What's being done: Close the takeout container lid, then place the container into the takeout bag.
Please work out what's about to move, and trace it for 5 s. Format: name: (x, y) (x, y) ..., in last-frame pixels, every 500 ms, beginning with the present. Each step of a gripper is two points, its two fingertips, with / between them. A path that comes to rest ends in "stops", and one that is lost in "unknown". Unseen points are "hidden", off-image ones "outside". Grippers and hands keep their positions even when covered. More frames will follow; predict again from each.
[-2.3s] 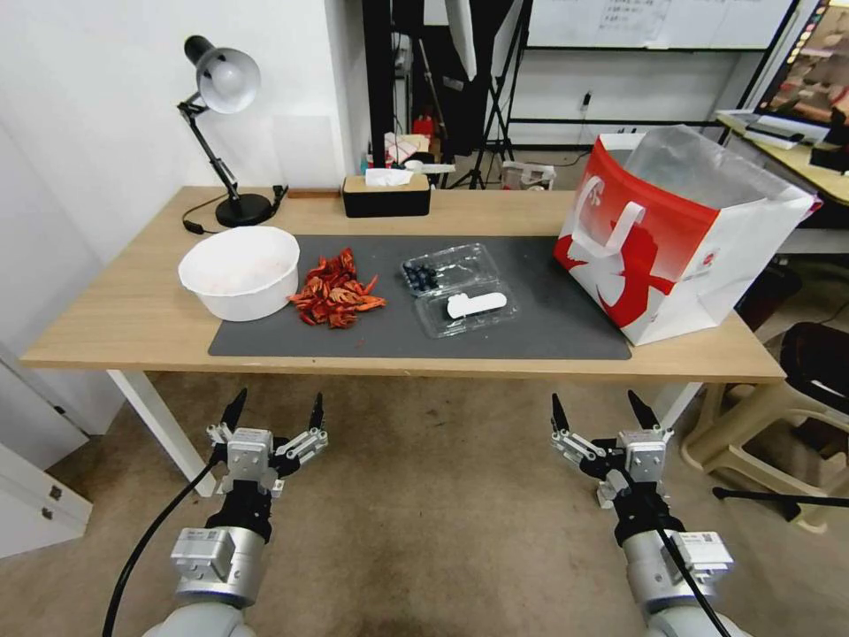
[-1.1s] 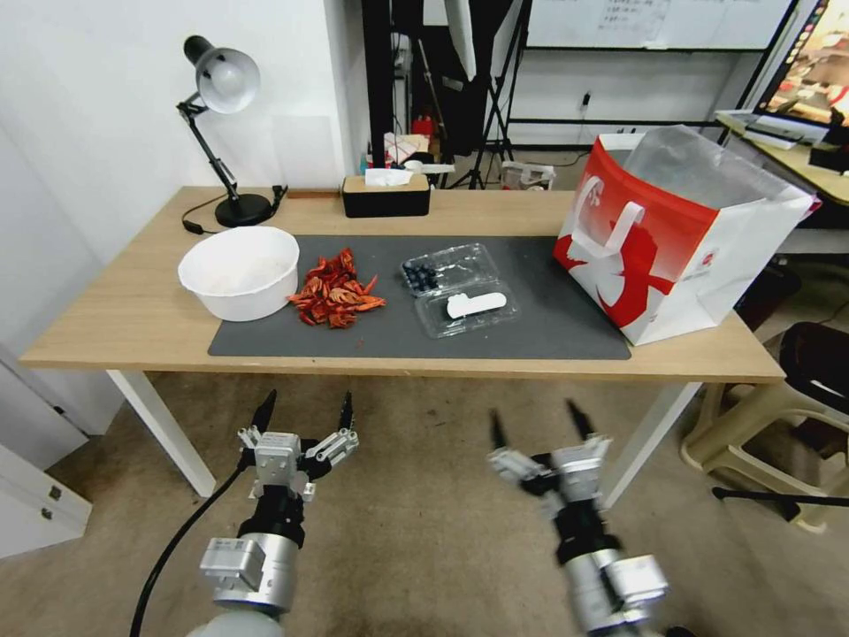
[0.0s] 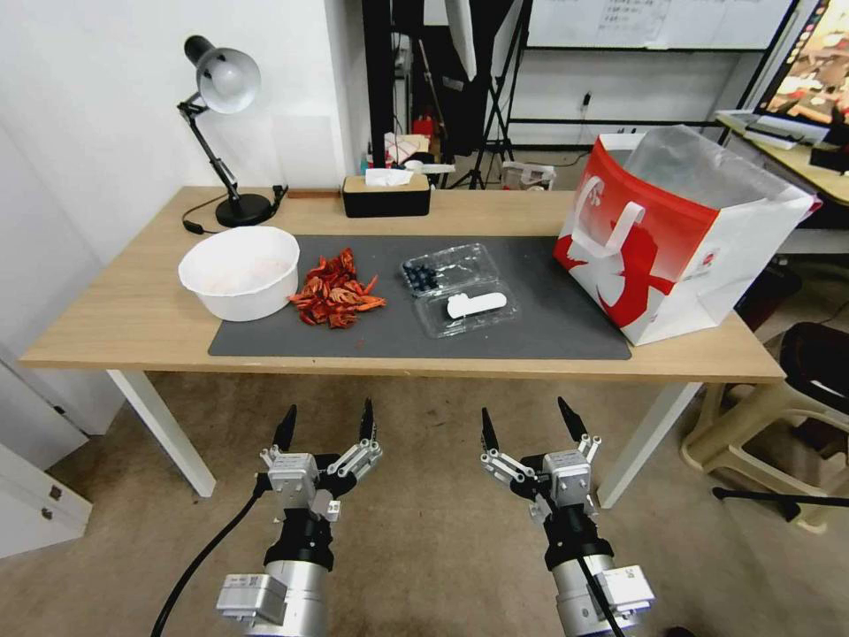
robot's left gripper: (297, 407)/(368, 400) (305, 405)/(374, 402) (307, 384)/(372, 386) (328, 341)/(387, 350) (365, 282)/(416, 288) (372, 263)/(420, 269) (385, 257)/(432, 262) (380, 253)/(426, 260) (370, 252)/(415, 263) (366, 257)/(409, 269) (361, 258)/(404, 269)
robot's right gripper: (557, 400)/(484, 411) (562, 401)/(490, 411) (557, 405)/(489, 415) (550, 409)/(485, 419) (556, 415)/(491, 422) (558, 418)/(494, 424) (555, 420)/(490, 428) stops

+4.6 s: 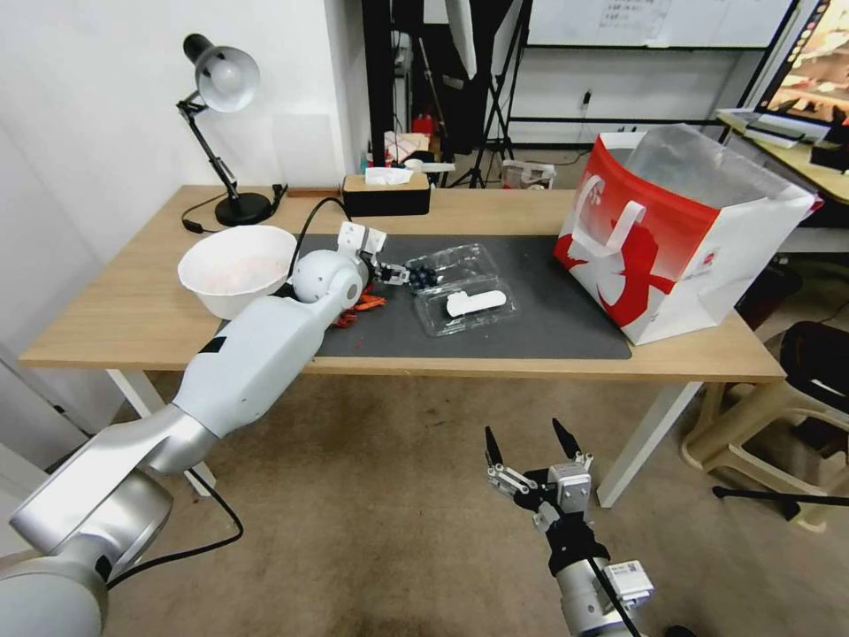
clear plastic clamshell container: (459, 289) (458, 284) (454, 284) (453, 285) (451, 286) (448, 286) (443, 286) stops
robot's left gripper: (364, 257)/(408, 269) (362, 258)/(405, 269) (360, 258)/(403, 269) (359, 255)/(401, 268) (359, 250)/(401, 265) (358, 243)/(399, 259) (360, 240)/(399, 257) (363, 236)/(402, 254) (358, 222)/(402, 234) (328, 256)/(378, 263) (297, 317)/(354, 321)

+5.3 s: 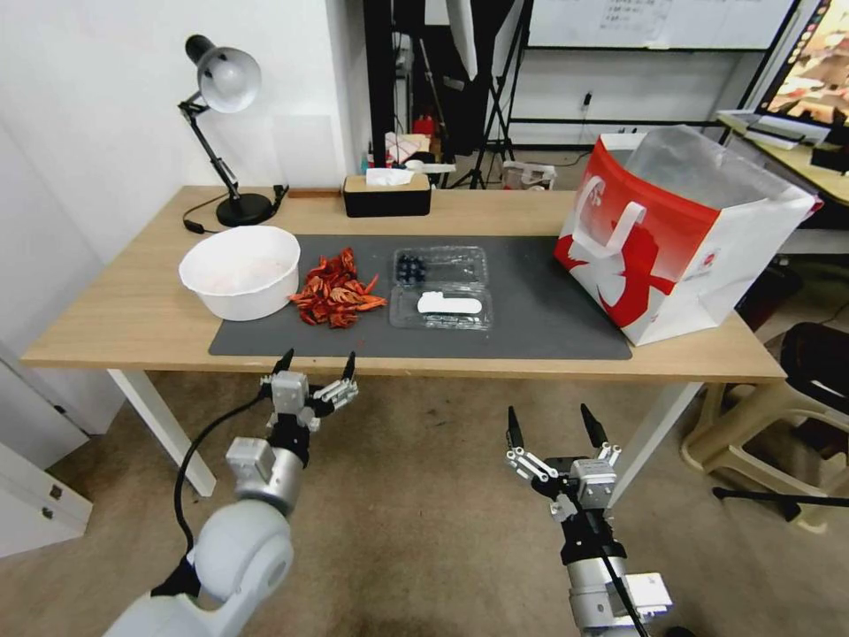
robot's left gripper: (295, 345)/(353, 348) (284, 377)/(344, 378) (288, 378)/(347, 379) (327, 343)/(378, 353) (359, 303)/(400, 302) (370, 295)/(401, 279) (381, 292)/(410, 273) (391, 298)/(421, 281) (392, 301)/(424, 285) stops

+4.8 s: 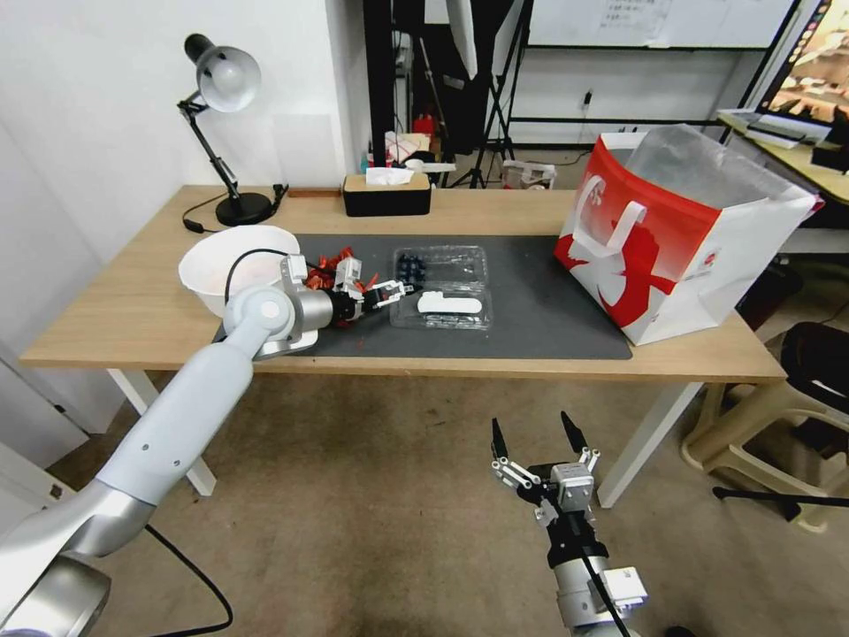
clear plastic clamshell container: (440, 288) (441, 287) (441, 286) (442, 285) (442, 285) (443, 282) (444, 272) (445, 266) (446, 264) (446, 260) (445, 256)
robot's left gripper: (389, 303)/(421, 287) (391, 304)/(424, 290) (395, 307)/(429, 293) (392, 311)/(426, 297) (398, 311)/(433, 297) (404, 304)/(437, 287) (404, 293)/(435, 273) (410, 282)/(440, 259) (411, 273)/(439, 247) (416, 257)/(441, 228) (417, 246)/(442, 216)

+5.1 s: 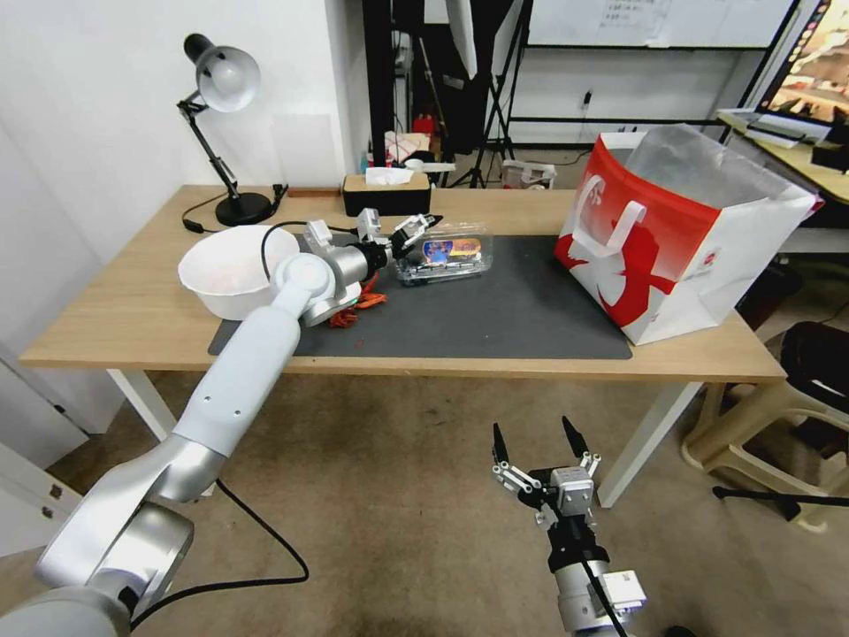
robot's left gripper: (416, 245)/(442, 216) (414, 244)/(443, 219) (415, 246)/(437, 232) (415, 249)/(418, 247) (415, 248)/(416, 247) (410, 250)/(410, 250) stops
robot's right gripper: (561, 419)/(495, 426) (561, 419)/(495, 426) (561, 419)/(495, 426) (561, 414)/(496, 420) (569, 336)/(524, 323) (541, 286)/(505, 266) (533, 263)/(497, 244) (517, 250)/(479, 238) (505, 254)/(467, 248) (497, 244)/(460, 239) (497, 250)/(460, 248)

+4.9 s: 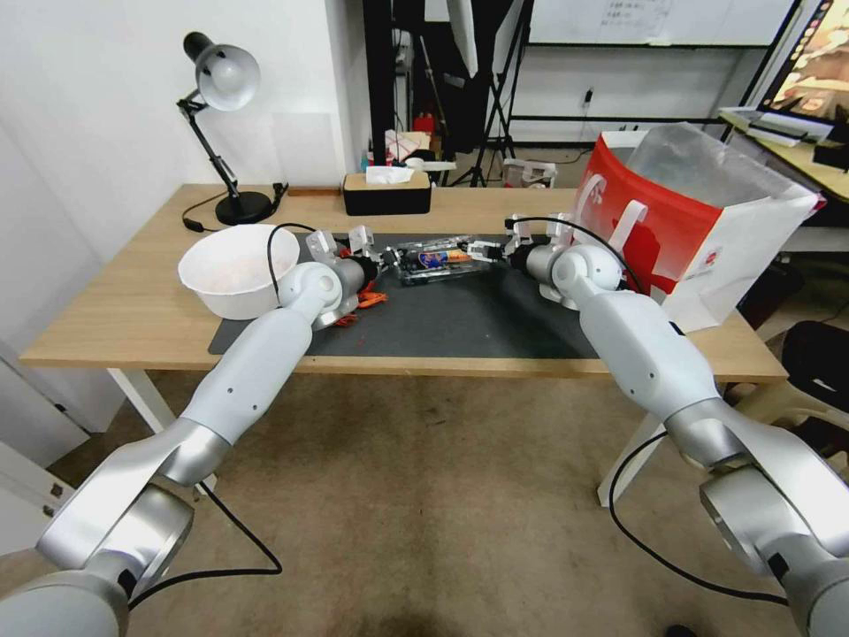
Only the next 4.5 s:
clear plastic clamshell container: (439, 260) (439, 260) (439, 260) (438, 260) (436, 260) (435, 260) (435, 259) (433, 258) (432, 237) (430, 202)
robot's left gripper: (407, 251)/(407, 251) (409, 250)/(409, 250) (409, 249)/(409, 249) (410, 249)/(410, 249) (411, 249)/(411, 249) (410, 247)/(410, 247) (405, 232)/(405, 232) (397, 223)/(397, 223) (351, 245)/(375, 248) (302, 280)/(351, 288)
robot's right gripper: (495, 247)/(459, 244) (491, 255)/(456, 253) (482, 256)/(447, 254) (477, 261)/(442, 260) (473, 261)/(453, 260) (468, 261)/(462, 260) (470, 260)/(469, 260) (469, 258)/(468, 258) (467, 245)/(466, 245) (468, 197)/(467, 196)

